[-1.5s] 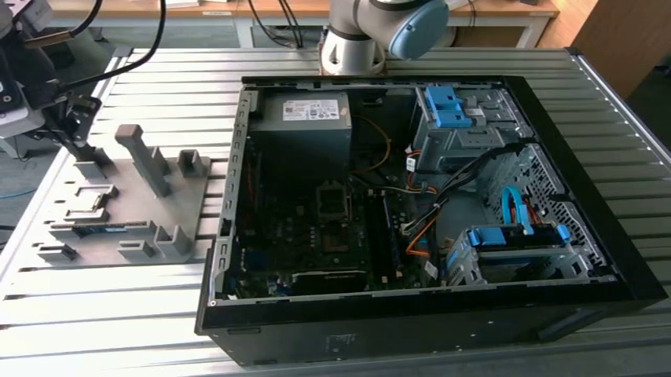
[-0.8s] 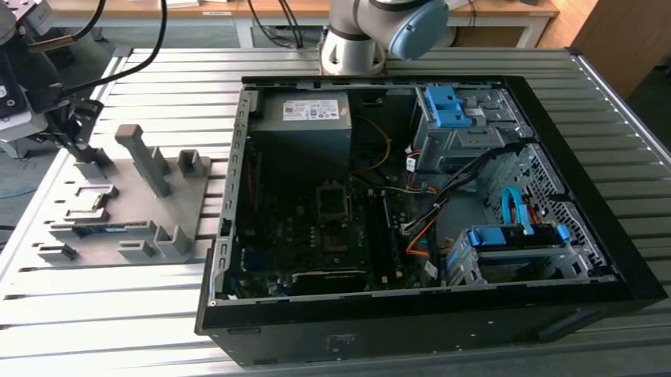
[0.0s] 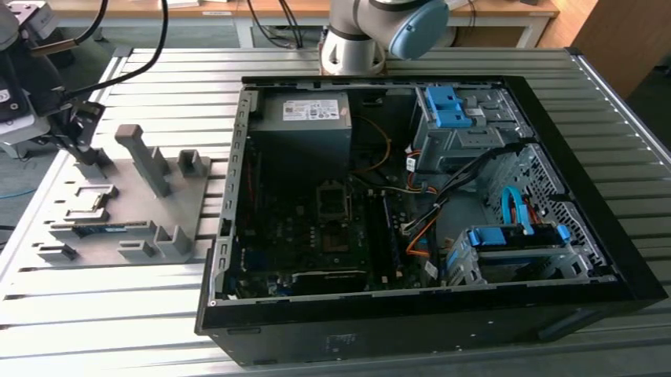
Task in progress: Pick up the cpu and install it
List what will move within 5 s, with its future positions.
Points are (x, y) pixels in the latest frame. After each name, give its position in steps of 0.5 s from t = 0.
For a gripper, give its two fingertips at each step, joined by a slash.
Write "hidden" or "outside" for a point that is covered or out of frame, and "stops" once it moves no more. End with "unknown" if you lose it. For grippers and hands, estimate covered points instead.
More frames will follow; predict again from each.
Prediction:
gripper: (95, 164)/(95, 164) (93, 166)/(93, 166) (86, 168)/(86, 168) (86, 169)/(86, 169) (85, 173)/(85, 173) (88, 177)/(88, 177) (86, 180)/(86, 180) (85, 184)/(85, 184) (87, 187)/(87, 187) (86, 191)/(86, 191) (87, 194)/(87, 194)

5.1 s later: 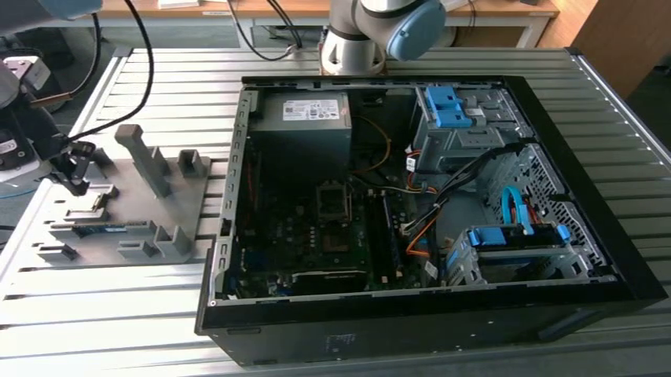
gripper: (87, 195)/(87, 195) (88, 197)/(88, 197) (88, 199)/(88, 199) (88, 199)/(88, 199) (88, 199)/(88, 199) (91, 199)/(85, 199) (99, 197)/(76, 199) (101, 197)/(73, 199) (101, 197)/(73, 199) (103, 199)/(75, 201) (105, 201)/(77, 203)

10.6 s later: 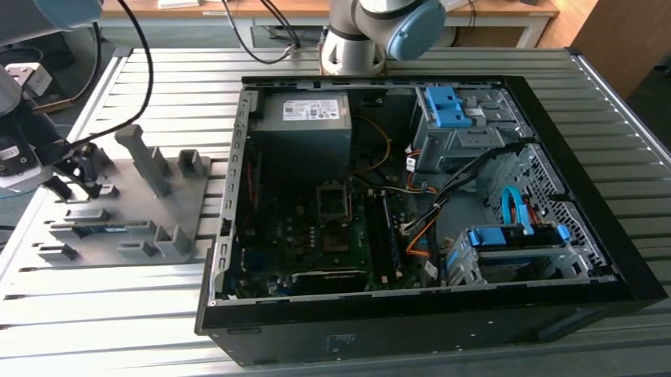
square silver CPU chip: (79, 194) (76, 191) (73, 187) (69, 183) (66, 180) (63, 177) (59, 173) (57, 171) (54, 168) (51, 165) (48, 162)
gripper: (100, 198)/(75, 199) (97, 195)/(73, 197) (95, 192)/(69, 194) (92, 189)/(66, 190) (89, 185)/(63, 187) (86, 182)/(60, 184) (83, 179)/(56, 181) (80, 176)/(53, 178) (78, 173)/(51, 175) (76, 171)/(48, 173) (73, 168)/(45, 170)

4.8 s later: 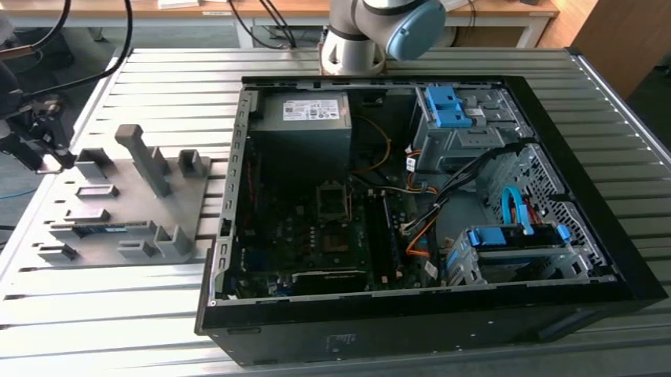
square silver CPU chip: (49, 163) (47, 161) (44, 158) (41, 155) (38, 152) (36, 150) (33, 146) (30, 143) (26, 140) (23, 137) (20, 133)
gripper: (74, 169)/(47, 171) (71, 166)/(44, 168) (69, 163)/(41, 165) (66, 160)/(38, 162) (63, 157)/(35, 160) (61, 155)/(32, 157) (59, 152)/(29, 154) (56, 149)/(27, 152) (53, 146)/(24, 148) (50, 143)/(20, 145) (47, 140)/(17, 142)

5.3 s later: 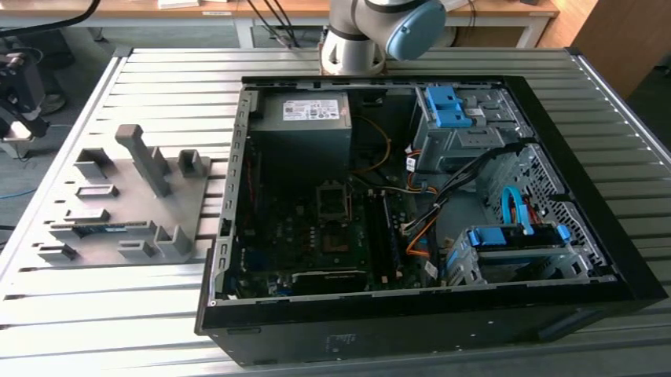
square silver CPU chip: (18, 131) (15, 128) (11, 124) (8, 122) (6, 118) (4, 115) (2, 112) (1, 110) hidden hidden hidden
gripper: (45, 138)/(15, 140) (42, 134)/(11, 136) (40, 131)/(8, 133) (37, 129)/(6, 131) (35, 126)/(3, 128) (32, 123)/outside (28, 119)/outside (25, 115)/outside (21, 111)/outside (17, 107)/outside (14, 103)/outside

